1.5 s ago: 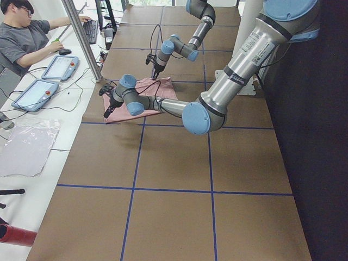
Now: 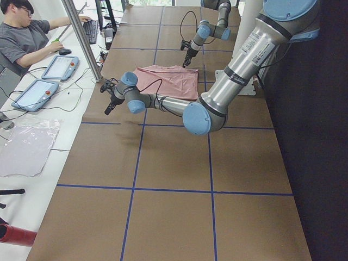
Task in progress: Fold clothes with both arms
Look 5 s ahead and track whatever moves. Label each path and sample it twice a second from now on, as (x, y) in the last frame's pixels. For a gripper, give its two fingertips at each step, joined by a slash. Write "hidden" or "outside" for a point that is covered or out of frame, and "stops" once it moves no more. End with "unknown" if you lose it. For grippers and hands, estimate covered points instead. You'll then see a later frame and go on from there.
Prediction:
robot's left gripper: (107, 114)/(115, 105) (125, 107)/(130, 96) (162, 102)/(166, 90) (186, 103)/(187, 91) (191, 100)/(191, 92) (195, 100)/(195, 93) (196, 100)/(196, 94) stops
robot's right gripper: (183, 68)/(183, 66) (187, 63)/(187, 57) stops

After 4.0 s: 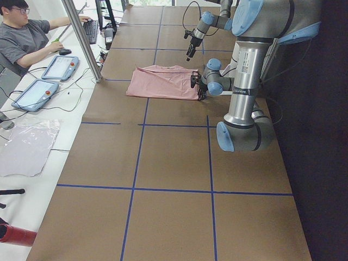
robot's right gripper: (187, 61)/(187, 56) (187, 61)/(187, 56) (187, 61)/(187, 56) (187, 61)/(187, 56) (187, 61)/(187, 56) (187, 61)/(188, 56) (188, 66)/(191, 60) (191, 71)/(195, 67) (194, 74)/(197, 69) stops

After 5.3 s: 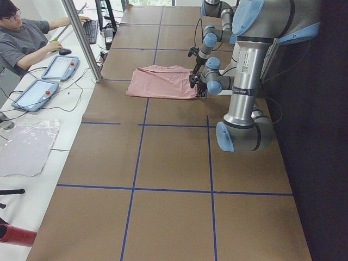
pink shirt: (163, 83) (163, 83) (163, 83) (163, 83) (163, 82) (163, 82) (163, 81) (173, 80) (178, 79) (174, 80) (169, 82)
robot's left gripper: (198, 96)/(197, 96) (198, 96)/(197, 96) (197, 96)/(197, 96) (198, 96)/(198, 96) (198, 95)/(198, 95) (197, 95)/(197, 95) (198, 89)/(198, 89) (206, 73)/(206, 73) (205, 69)/(205, 69) (185, 74)/(185, 74) (151, 86)/(151, 83)
robot's right gripper: (193, 76)/(196, 72) (193, 76)/(196, 72) (193, 76)/(196, 73) (193, 75)/(195, 73) (192, 73)/(193, 73) (192, 73)/(192, 73) (193, 70)/(193, 70) (198, 55)/(198, 55) (200, 51)/(200, 51) (186, 52)/(186, 52) (158, 61)/(159, 60)

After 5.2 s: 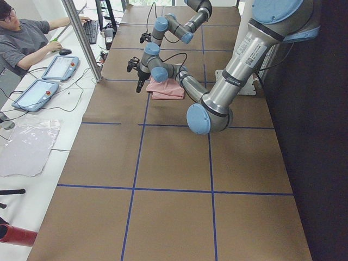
robot's left gripper: (137, 93)/(139, 87) (132, 94)/(137, 84) (135, 90)/(142, 80) (117, 111)/(130, 102) (124, 169)/(137, 154) (141, 195)/(149, 176) (146, 198)/(155, 178) (149, 202)/(157, 182) (151, 204)/(158, 184) stops
robot's right gripper: (148, 63)/(150, 61) (141, 61)/(145, 55) (145, 41)/(147, 35) (157, 8)/(155, 3) (174, 1)/outside (179, 5)/(178, 1) stops

